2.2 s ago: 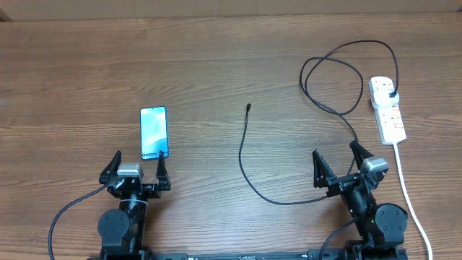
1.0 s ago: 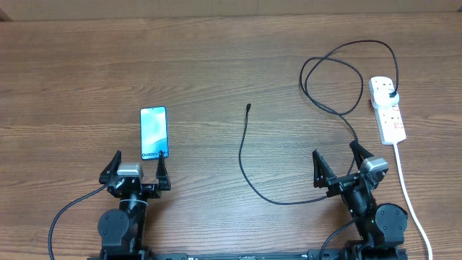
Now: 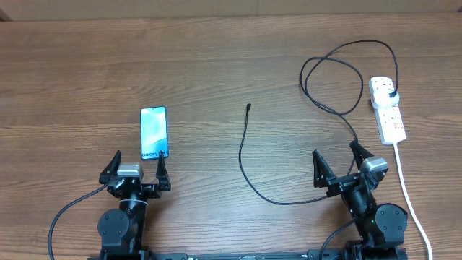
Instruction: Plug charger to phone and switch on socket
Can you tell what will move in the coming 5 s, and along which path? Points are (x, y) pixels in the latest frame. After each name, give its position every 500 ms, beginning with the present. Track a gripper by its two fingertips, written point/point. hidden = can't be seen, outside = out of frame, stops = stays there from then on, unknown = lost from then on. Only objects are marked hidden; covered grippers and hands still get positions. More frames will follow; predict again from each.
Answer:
robot's left gripper: (121, 153)/(160, 152) (121, 153)/(160, 152) (121, 153)/(160, 152) (122, 152)/(161, 152) (125, 152)/(164, 153) (120, 132)/(162, 135) (123, 112)/(164, 113) (131, 109)/(169, 106) (131, 123)/(167, 120) (137, 127)/(170, 125) (141, 132)/(173, 130)

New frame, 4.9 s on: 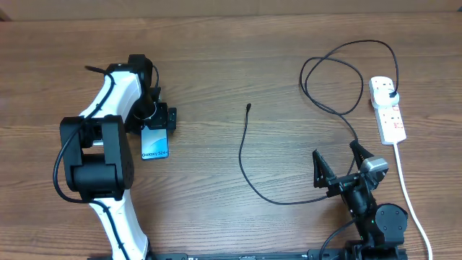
blue-screen smartphone: (154, 133) (154, 133) (154, 133) (156, 133) (169, 133) (178, 133) stops
robot's left gripper: (141, 133)/(173, 131) (141, 132)/(172, 130) (141, 134)/(172, 132) (143, 137)/(171, 134) (164, 137)/(192, 135) (166, 136)/(194, 132) (167, 135)/(194, 130) (167, 133)/(194, 133) (166, 132)/(194, 131) stops

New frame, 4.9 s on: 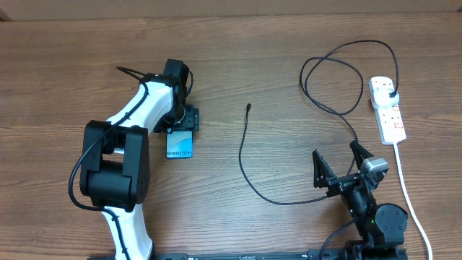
blue-screen smartphone: (179, 132) (179, 132) (181, 127) (189, 129) (198, 131) (208, 132) (224, 128) (227, 117) (209, 108) stops
robot's left gripper: (168, 131)/(192, 130) (168, 131)/(192, 130) (169, 125)/(194, 124) (184, 121)/(207, 116) (189, 130)/(212, 124) (199, 133)/(220, 120) (219, 135)/(236, 113) (221, 123)/(231, 97) (204, 118)/(211, 90) stops

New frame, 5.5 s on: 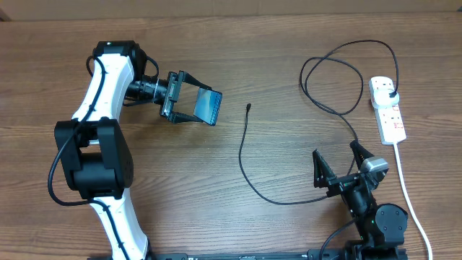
blue-screen smartphone: (208, 106) (208, 106) (208, 105) (208, 105) (208, 105) (201, 114) (194, 120) (199, 120) (201, 118) (207, 120) (210, 120)
robot's left gripper: (203, 117)/(210, 89) (203, 115)/(210, 88) (203, 115)/(210, 88) (203, 115)/(210, 88) (203, 115)/(210, 88) (192, 125)/(202, 100) (186, 131)/(197, 109) (190, 131)/(199, 108) (193, 130)/(202, 107) (200, 130)/(208, 107) (206, 131)/(215, 108)
robot's right gripper: (316, 151)/(351, 142) (315, 152)/(344, 147) (318, 151)/(347, 148) (319, 145)/(351, 144) (320, 124)/(354, 130) (301, 108)/(326, 118) (255, 111)/(274, 120) (241, 104)/(257, 115) (232, 105)/(245, 116) (219, 115)/(231, 123) (216, 120)/(225, 125)

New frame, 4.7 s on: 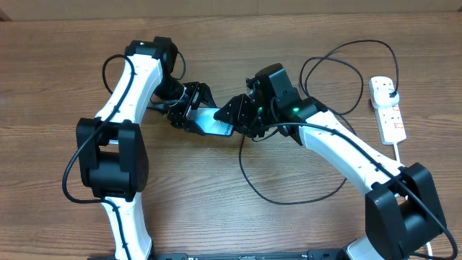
blue-screen smartphone: (211, 121) (211, 120) (214, 119) (214, 118) (214, 118) (225, 113) (255, 75) (255, 56) (249, 44) (248, 42) (240, 45)
robot's left gripper: (205, 131)/(214, 109) (207, 131)/(216, 108) (209, 130)/(218, 107) (209, 130)/(218, 107) (208, 131)/(218, 105) (210, 123)/(223, 93) (224, 93)/(238, 72) (234, 57)/(241, 36) (237, 43)/(240, 23) (238, 36)/(239, 28) (239, 34)/(239, 32)
robot's right gripper: (217, 117)/(227, 124) (217, 121)/(224, 125) (220, 120)/(224, 122) (221, 120)/(223, 122) (221, 120)/(222, 121) (231, 115)/(231, 115) (264, 80)/(264, 80) (260, 51)/(260, 51) (254, 51)/(254, 51) (248, 50)/(248, 50) (239, 52)/(239, 52)

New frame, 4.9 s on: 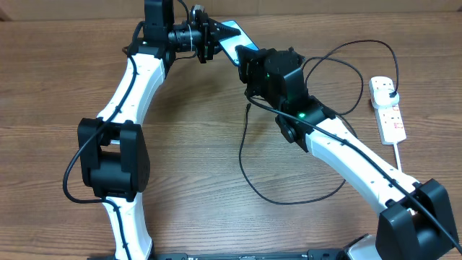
blue-screen smartphone: (240, 45) (239, 46) (225, 57) (184, 84) (170, 91) (170, 92) (170, 92) (170, 92) (170, 92) (178, 89) (187, 85)
robot's left gripper: (239, 34)/(239, 32) (239, 34)/(239, 33) (234, 44)/(234, 43) (185, 76)/(185, 75) (175, 80)/(175, 80) (175, 80)/(175, 80) (175, 81)/(175, 80) (175, 80)/(175, 80) (175, 80)/(175, 80) (179, 82)/(179, 81) (196, 75)/(196, 75)
robot's right gripper: (239, 52)/(239, 52) (239, 51)/(239, 53) (236, 56)/(245, 81) (262, 98)/(284, 111) (256, 103)/(271, 112) (245, 103)/(255, 113) (244, 106)/(250, 113) (246, 110)/(247, 111) (246, 110)/(246, 110) (254, 85)/(254, 86) (264, 96)/(264, 96)

